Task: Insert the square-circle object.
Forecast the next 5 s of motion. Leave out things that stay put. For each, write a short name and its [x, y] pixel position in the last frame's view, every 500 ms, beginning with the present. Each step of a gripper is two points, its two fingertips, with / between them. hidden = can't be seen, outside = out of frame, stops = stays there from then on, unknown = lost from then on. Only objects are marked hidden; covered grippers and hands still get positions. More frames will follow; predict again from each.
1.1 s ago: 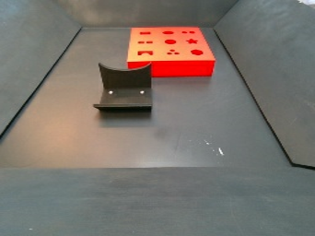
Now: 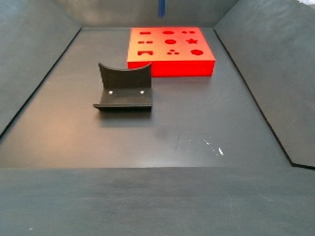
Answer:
blue square-circle peg: [162, 5] [163, 8] [165, 10] [169, 11] [174, 11] [179, 12] [187, 12] [189, 13] [190, 14] [191, 15] [191, 18]
robot gripper: outside outside [169, 4]/[161, 2] [173, 6]/[167, 4] [176, 7]/[173, 5] [181, 9]/[179, 6] [188, 9]/[187, 7] [190, 11]/[189, 8] [191, 12]/[190, 10] [192, 13]/[191, 11] [192, 17]/[191, 14]

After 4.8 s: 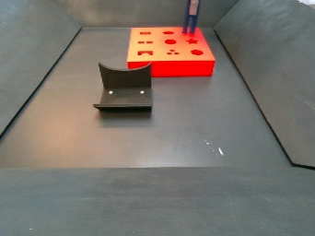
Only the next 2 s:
blue square-circle peg: [191, 16] [191, 21] [192, 26] [191, 27] [187, 30]
robot gripper: [192, 14]/[191, 12] [192, 20]/[191, 18] [192, 26]/[191, 24] [192, 28]/[191, 26] [187, 31]/[187, 28]

